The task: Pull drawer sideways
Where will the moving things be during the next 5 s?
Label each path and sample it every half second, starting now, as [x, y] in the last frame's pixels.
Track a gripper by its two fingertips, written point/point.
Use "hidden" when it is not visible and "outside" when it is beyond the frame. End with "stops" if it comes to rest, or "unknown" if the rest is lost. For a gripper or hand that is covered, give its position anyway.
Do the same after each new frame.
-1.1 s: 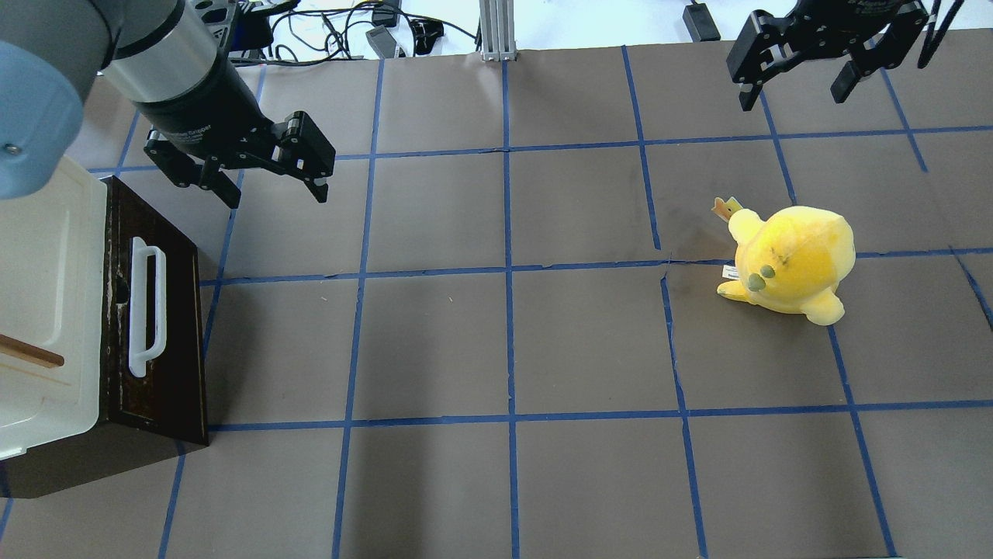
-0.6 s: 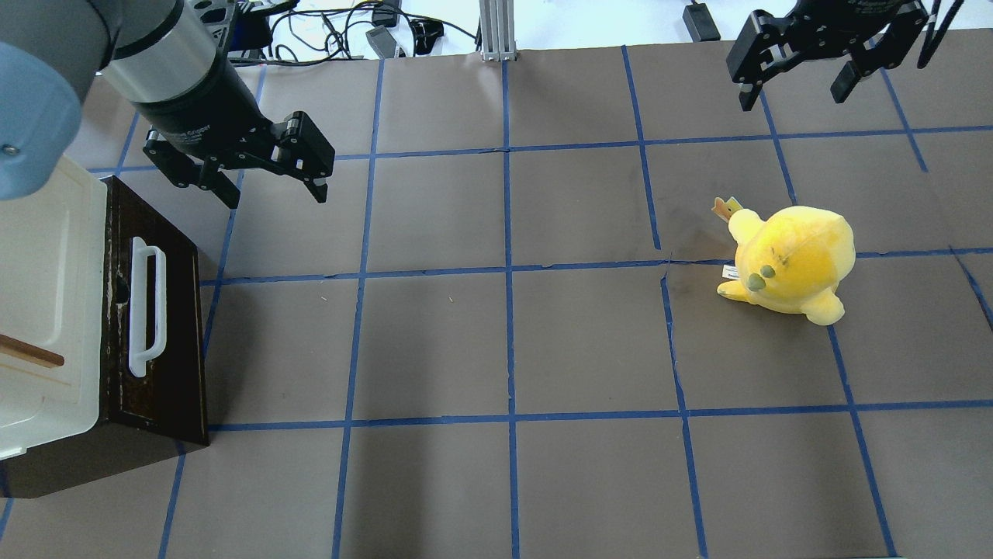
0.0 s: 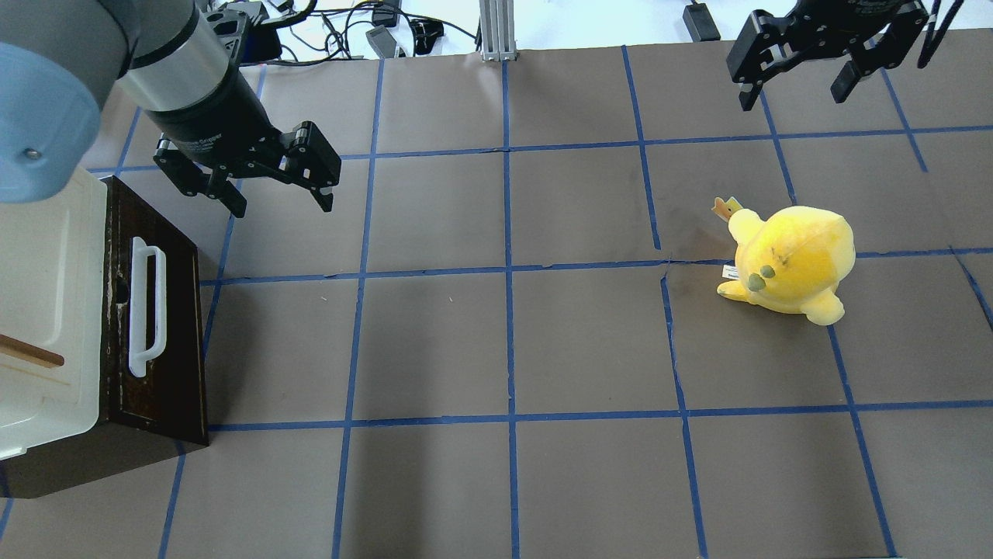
robot's left gripper: [248, 213]/[327, 206] [252, 249]/[331, 243] [235, 277]/[308, 288] [210, 287]/[274, 309] [196, 271]/[248, 305] [179, 264]/[224, 305] [151, 267]/[198, 308] [129, 277]/[177, 318] [124, 283]/[160, 314] [136, 291]/[156, 308] [140, 294]/[153, 305]

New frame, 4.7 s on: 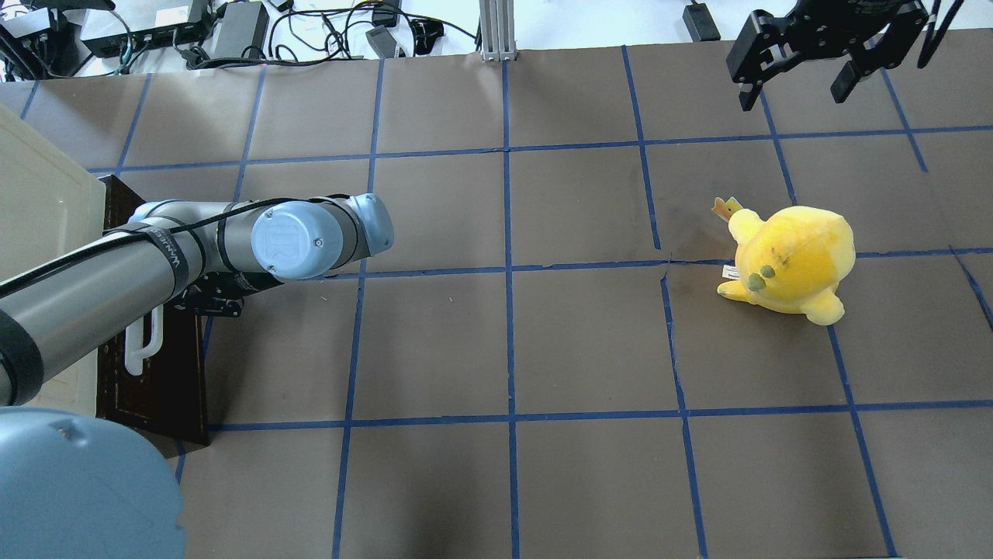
dark wooden drawer with white handle: [84, 312] [92, 309] [104, 306] [124, 302] [144, 297] [162, 294] [179, 291] [186, 289] [198, 297] stops
robot's left gripper: [139, 292]/[155, 307] [143, 293]/[155, 304] [163, 284]/[175, 296] [180, 280]/[191, 291] [208, 269]/[218, 281] [237, 262]/[247, 274] [257, 261]/[266, 273] [262, 260]/[271, 272] [257, 245]/[285, 280] [273, 240]/[321, 279] [290, 228]/[356, 258]

